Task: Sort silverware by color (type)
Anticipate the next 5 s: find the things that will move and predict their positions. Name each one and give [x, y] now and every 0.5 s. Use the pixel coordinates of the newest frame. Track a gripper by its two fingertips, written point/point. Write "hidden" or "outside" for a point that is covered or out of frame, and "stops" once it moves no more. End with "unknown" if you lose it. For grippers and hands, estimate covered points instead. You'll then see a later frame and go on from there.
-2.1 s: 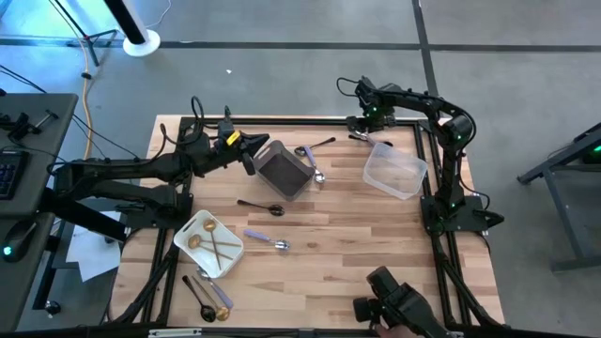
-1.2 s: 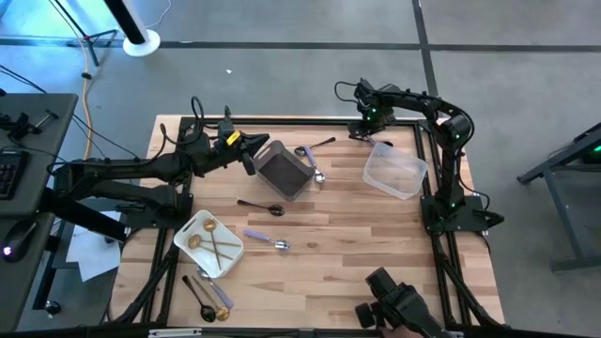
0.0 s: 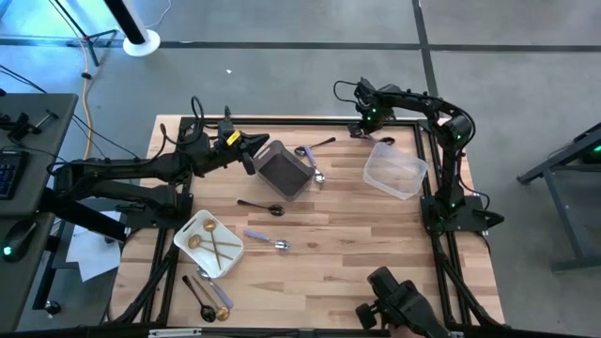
purple-handled spoon: [369, 137] [367, 118] [360, 101] [352, 132] [351, 154] [351, 160] [350, 160] [350, 160] [350, 160] [348, 160] [336, 158]
robot's left gripper: [269, 135]/[269, 135] [269, 135]/[269, 135] [267, 130]/[267, 130] [269, 131]/[269, 131] [281, 155]/[281, 155] [286, 159]/[286, 159] [286, 160]/[286, 160] [286, 159]/[286, 159] [286, 159]/[286, 159] [286, 160]/[287, 161] [288, 156]/[290, 168]
robot's right gripper: [367, 134]/[367, 134] [358, 111]/[358, 111] [354, 88]/[354, 88] [349, 129]/[349, 129] [348, 150]/[348, 150] [347, 155]/[347, 155] [347, 153]/[347, 153] [347, 154]/[347, 154] [347, 154]/[347, 154] [347, 154]/[347, 154] [332, 150]/[332, 150]

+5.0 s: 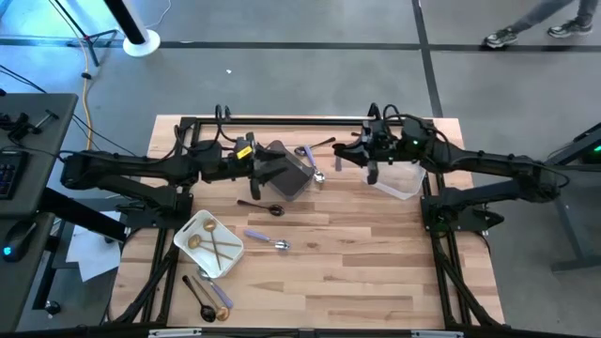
purple-handled spoon: [338, 158] [307, 160] [306, 159] [307, 158] [305, 157] [302, 155] [299, 154] [272, 153] [269, 151] [269, 161] [269, 166]
robot's left gripper: [287, 155]/[289, 167] [307, 156]/[310, 170] [310, 157]/[312, 168] [314, 161]/[315, 167] [314, 164]/[314, 165] [313, 163]/[314, 164] [302, 158]/[302, 159] [278, 158]/[278, 159] [275, 156]/[275, 157] [276, 168]/[276, 170] [276, 174]/[276, 175]
robot's right gripper: [334, 151]/[334, 151] [305, 153]/[305, 153] [304, 153]/[304, 153] [304, 152]/[304, 152] [304, 153]/[304, 153] [304, 154]/[304, 153] [321, 150]/[320, 139] [350, 154]/[352, 143] [349, 173]/[347, 161] [347, 172]/[346, 166] [346, 169]/[346, 169]

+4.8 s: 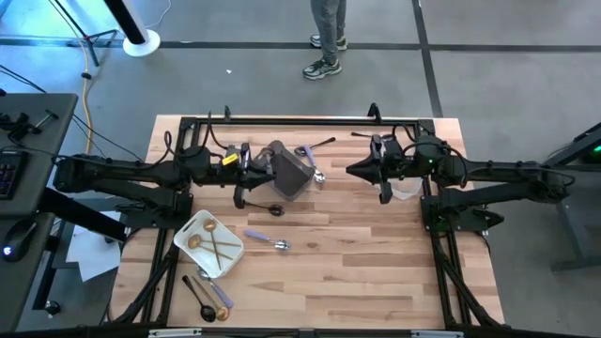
purple-handled spoon: [269, 166] [269, 166] [270, 163] [273, 151] [280, 156] [285, 166] stops
robot's left gripper: [276, 174]/[276, 175] [276, 174]/[276, 175] [276, 172]/[276, 173] [276, 156]/[276, 158] [280, 166]/[280, 167] [279, 172]/[278, 173] [278, 171]/[277, 173] [279, 168]/[278, 172] [283, 168]/[282, 171] [286, 158]/[286, 166] [275, 159]/[275, 159]

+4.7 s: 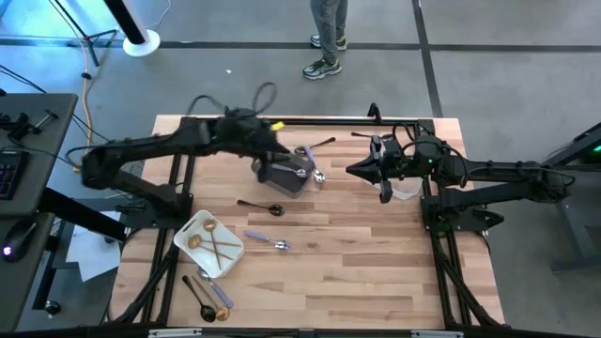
robot's left gripper: [288, 153]/[289, 157] [266, 165]/[266, 165] [264, 166]/[264, 166] [264, 166]/[264, 166] [264, 166]/[264, 166] [267, 169]/[267, 169] [267, 213]/[267, 213] [265, 236]/[265, 236] [272, 239]/[271, 241] [273, 234]/[270, 243] [274, 235]/[271, 244]

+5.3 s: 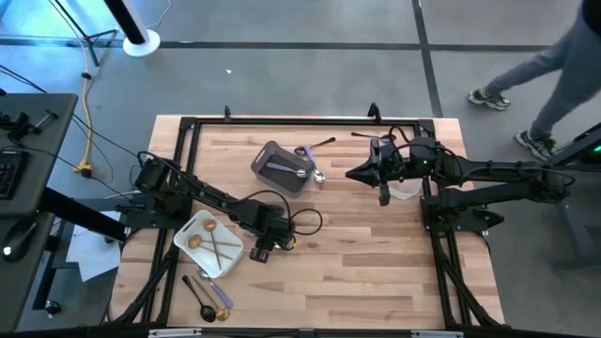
purple-handled spoon: [267, 239] [267, 239] [267, 239] [267, 239] [267, 239] [267, 231] [270, 198] [266, 167] [264, 159] [269, 166] [269, 166]
robot's left gripper: [274, 236]/[271, 244] [273, 236]/[270, 245] [273, 236]/[270, 245] [272, 237]/[270, 245] [271, 240]/[271, 240] [273, 234]/[273, 234] [280, 209]/[280, 209] [268, 152]/[268, 152] [269, 161]/[269, 161] stops

